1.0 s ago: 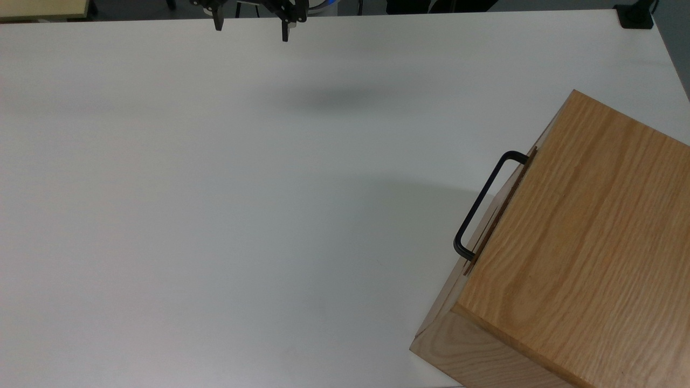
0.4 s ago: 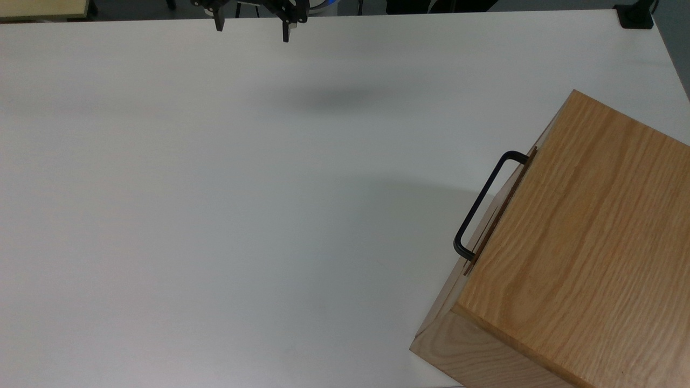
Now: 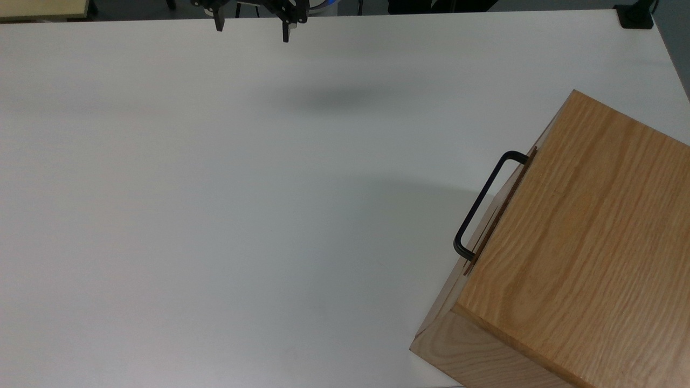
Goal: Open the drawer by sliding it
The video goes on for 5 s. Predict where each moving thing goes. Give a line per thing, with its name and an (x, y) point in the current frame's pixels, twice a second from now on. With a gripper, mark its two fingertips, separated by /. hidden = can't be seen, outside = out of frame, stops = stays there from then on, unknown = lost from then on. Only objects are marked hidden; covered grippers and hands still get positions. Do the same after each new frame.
wooden drawer with black handle: (591, 266) (591, 266) (591, 266) (591, 266) (591, 266) (591, 266) (591, 266) (591, 266) (591, 266) (590, 265) (565, 252)
gripper: (225, 28)/(285, 38) (231, 34)/(289, 44) (257, 65)/(311, 83) (347, 117)/(400, 131) (414, 167)/(466, 174) (472, 192)/(515, 193) (450, 204)/(476, 207) (464, 197)/(489, 198) (470, 196)/(489, 197) (479, 195)/(491, 195) (456, 191)/(467, 191)

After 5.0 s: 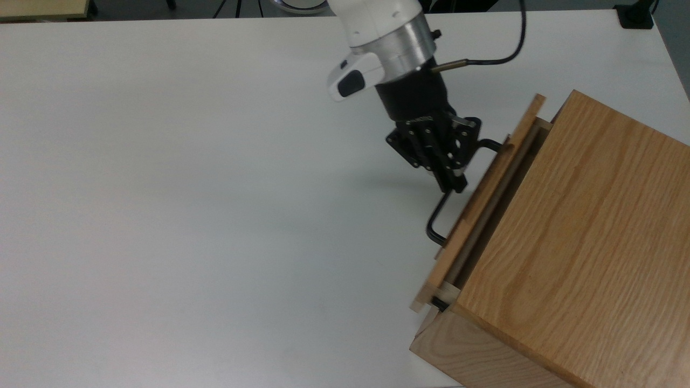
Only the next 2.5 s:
wooden drawer with black handle: (563, 251) (483, 208) (431, 179) (419, 172) stops
gripper: (451, 190)/(463, 190) (378, 163)/(388, 165) (321, 128)/(331, 129) (286, 88)/(302, 89) (215, 45)/(255, 46) (169, 7)/(229, 19)

